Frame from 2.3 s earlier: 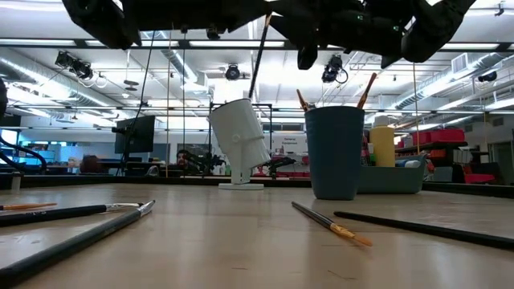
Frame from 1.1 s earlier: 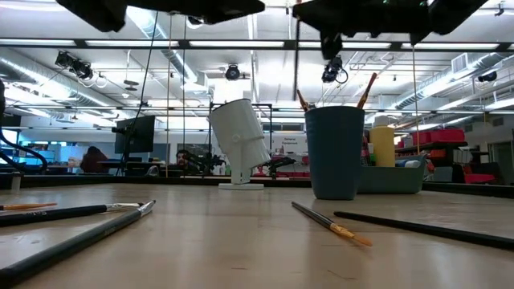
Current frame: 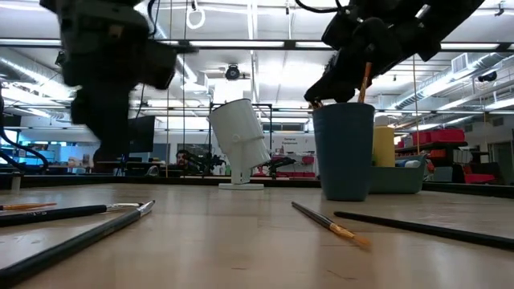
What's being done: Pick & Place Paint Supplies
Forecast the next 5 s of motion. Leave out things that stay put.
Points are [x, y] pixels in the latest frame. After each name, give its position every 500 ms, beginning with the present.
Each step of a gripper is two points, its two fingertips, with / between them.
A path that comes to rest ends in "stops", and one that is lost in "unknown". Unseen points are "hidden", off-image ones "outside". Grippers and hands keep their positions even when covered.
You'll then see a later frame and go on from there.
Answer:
thin black paintbrush with orange bristles: [18, 207] [18, 207] [17, 206] [44, 191] [147, 138] [256, 69] [281, 45] [279, 47] [292, 50] [325, 56] [340, 95]
robot's left gripper: [119, 155]/[125, 142] [46, 203]/[46, 196] [57, 208]/[57, 206] [59, 207]/[59, 207] [193, 113]/[193, 113] outside outside outside outside outside [250, 32]/[252, 30]
robot's right gripper: [307, 94]/[305, 97] [290, 48]/[289, 52] [286, 21]/[287, 23] [286, 18]/[287, 21] [286, 17]/[286, 21] [292, 19]/[289, 27] [293, 14]/[289, 24] [291, 2]/[287, 12] [283, 4]/[282, 6] [305, 4]/[304, 5] [326, 66]/[326, 66]

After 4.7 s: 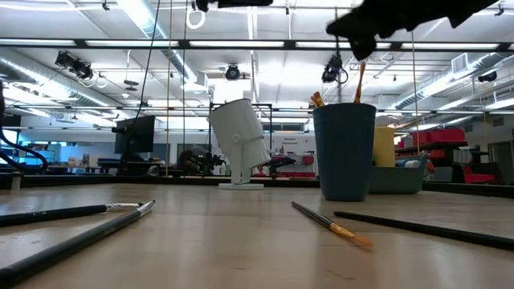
thin black paintbrush with orange bristles: [338, 58] [341, 120] [337, 147] stops
black paintbrush with silver ferrule: [64, 214] [64, 214] [64, 214] [64, 214] [64, 214] [64, 214] [64, 214] [62, 213] [58, 218] [55, 208] [118, 105]
long paintbrush with flat orange bristles: [352, 129] [352, 130] [342, 130] stops
robot's left gripper: [269, 2]/[272, 1] [240, 51]/[242, 50] [237, 65]/[240, 64] [238, 70]/[241, 69] [233, 73]/[234, 68] [174, 125]/[177, 114] [135, 183]/[135, 180] [136, 204]/[133, 203] [129, 211]/[125, 211] [135, 210]/[135, 210] [194, 89]/[194, 89]
robot's right gripper: [326, 28]/[326, 29] [323, 88]/[322, 89] [315, 95]/[314, 96] [308, 54]/[307, 56] [308, 54]/[307, 56] [300, 19]/[300, 20] [296, 14]/[296, 17] [288, 11]/[288, 15] outside outside outside

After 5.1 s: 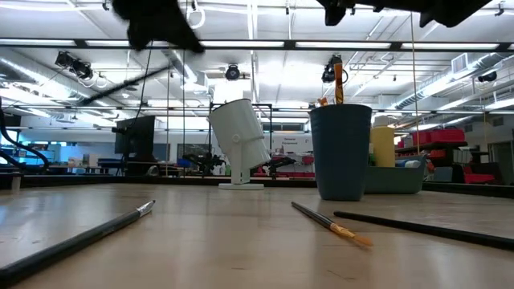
black paintbrush with silver ferrule: [133, 82] [181, 9] [187, 7] [202, 16] [240, 37] [278, 58] [306, 79] [319, 100] [337, 145] stops
robot's left gripper: [203, 52]/[203, 52] outside outside outside outside outside outside outside outside stops
robot's right gripper: outside outside outside outside outside [272, 11]/[272, 11] [297, 57]/[297, 58] [299, 70]/[300, 71] [304, 89]/[306, 92] [283, 46]/[284, 50] outside

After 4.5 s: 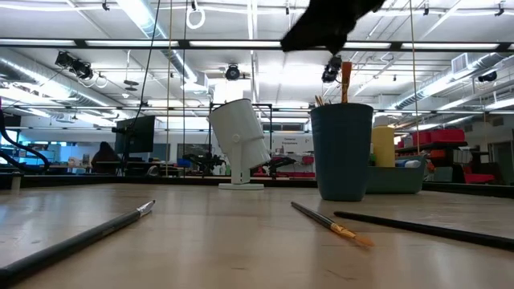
slender black paintbrush: [434, 230] [434, 230] [434, 230] [434, 230] [434, 230] [434, 230] [434, 230] [434, 230] [460, 227] [486, 224] [496, 186]
robot's right gripper: [283, 46]/[284, 50] outside outside outside outside outside outside outside outside outside outside

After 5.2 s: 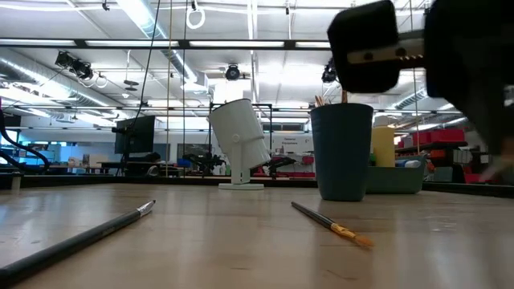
slender black paintbrush: [498, 167] [388, 43] [353, 25] [331, 69] [334, 97] [338, 125] [341, 148] stops
robot's left gripper: outside outside outside outside outside outside [160, 102]/[160, 98] [149, 182]/[154, 179] [165, 179]/[169, 176] [148, 184]/[147, 181] [166, 175]/[125, 183]
robot's right gripper: [495, 148]/[494, 148] outside outside [314, 34]/[314, 34] [309, 66]/[309, 67] [304, 38]/[306, 44] outside outside/[289, 4] outside/[291, 2] outside outside/[294, 1]

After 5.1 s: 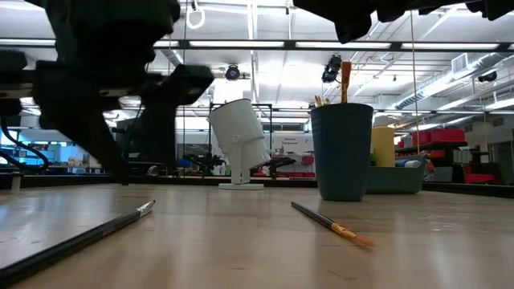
thick black paintbrush with silver ferrule: [76, 243] [76, 243] [192, 224] [232, 196] [286, 109] [316, 44] [324, 34] [323, 50] [323, 53] [331, 62] [338, 72]
robot's left gripper: [176, 168]/[133, 180] [179, 203]/[134, 218] [121, 224]/[117, 224] [147, 198]/[143, 199] [225, 87]/[224, 88] [267, 20]/[266, 21] [272, 11]/[271, 12] [278, 25]/[277, 27] [283, 1]/[278, 12] outside outside
robot's right gripper: outside/[294, 0] outside/[294, 2] outside/[294, 3] outside/[293, 0] outside/[293, 11] outside/[291, 21] [285, 6]/[279, 38] [284, 15]/[281, 34] [283, 22]/[282, 25] outside [332, 46]/[332, 47]

